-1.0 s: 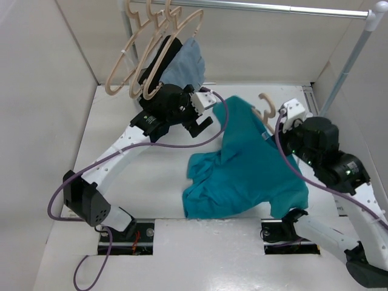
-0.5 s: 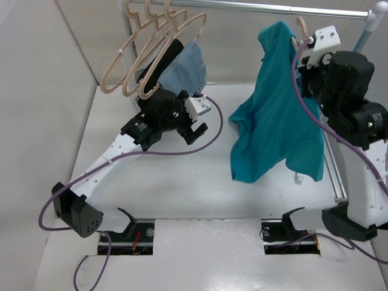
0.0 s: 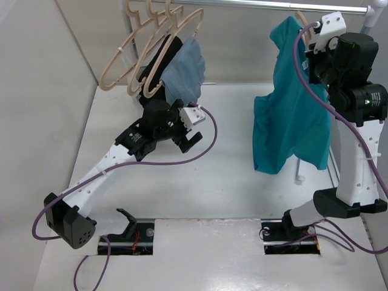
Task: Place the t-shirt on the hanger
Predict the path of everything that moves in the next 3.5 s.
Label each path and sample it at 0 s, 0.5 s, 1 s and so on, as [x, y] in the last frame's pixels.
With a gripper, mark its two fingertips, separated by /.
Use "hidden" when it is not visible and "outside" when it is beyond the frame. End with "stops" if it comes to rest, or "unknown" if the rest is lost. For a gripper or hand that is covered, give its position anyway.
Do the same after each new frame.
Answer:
teal t-shirt: [293, 104] [289, 102] [292, 93] [298, 97] [304, 107] [302, 104] [300, 104] [297, 105]
beige plastic hanger with teal t-shirt: [304, 47] [306, 52] [329, 39] [334, 40] [330, 48] [330, 47] [330, 45] [331, 44]
robot's left gripper: [187, 118]/[199, 140] [185, 120]/[197, 142] [185, 120]/[197, 142] [183, 121]/[196, 143] [185, 122]/[196, 144] [170, 137]/[185, 154] [150, 148]/[170, 159] [150, 146]/[170, 157]
robot's right gripper: [313, 62]/[314, 62] [314, 69]/[315, 68] [333, 51]/[335, 51] [323, 61]/[333, 61] [317, 71]/[353, 67] [245, 115]/[267, 98] [225, 173]/[241, 158] [227, 177]/[243, 166]

